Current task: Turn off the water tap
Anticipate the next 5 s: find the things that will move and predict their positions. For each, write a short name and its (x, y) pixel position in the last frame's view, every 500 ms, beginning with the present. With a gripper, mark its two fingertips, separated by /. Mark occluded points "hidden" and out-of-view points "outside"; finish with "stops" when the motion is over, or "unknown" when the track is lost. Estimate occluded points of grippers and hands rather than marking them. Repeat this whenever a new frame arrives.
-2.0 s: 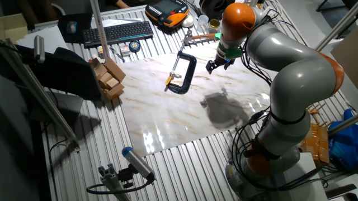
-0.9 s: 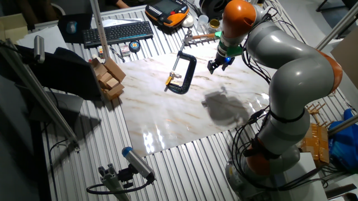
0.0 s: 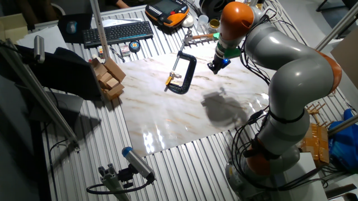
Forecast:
gripper: (213, 74)/(213, 74) (210, 76)/(210, 76) (207, 78)/(207, 78) (204, 81)/(204, 81) (199, 82)/(199, 82) (195, 83)/(195, 83) (192, 83)/(192, 83) stops

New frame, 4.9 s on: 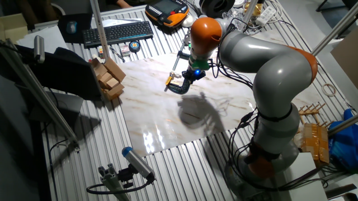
gripper: (190, 83)/(190, 83) (187, 84)/(187, 84) (183, 83)/(183, 83) (178, 85)/(178, 85) (174, 86)/(174, 86) (172, 87)/(172, 87) stops

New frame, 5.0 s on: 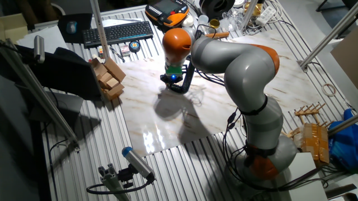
gripper: (170, 86)/(170, 86) (170, 85)/(170, 85) (170, 86)/(170, 86) (169, 87)/(169, 87) (168, 87)/(168, 87) (167, 86)/(167, 86) (167, 86)/(167, 86) (165, 85)/(165, 85) (164, 84)/(164, 84) (163, 83)/(163, 83) (162, 82)/(162, 82)

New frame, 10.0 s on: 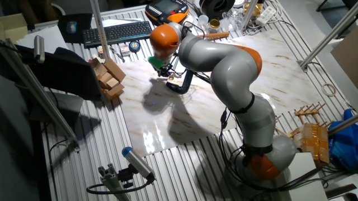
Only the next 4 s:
gripper: (159, 76)/(159, 76) (160, 75)/(160, 75) (160, 75)/(160, 75) (161, 75)/(161, 75) (160, 75)/(160, 75) (166, 76)/(166, 76) (172, 77)/(172, 77) (178, 79)/(178, 79) (183, 81)/(183, 81)

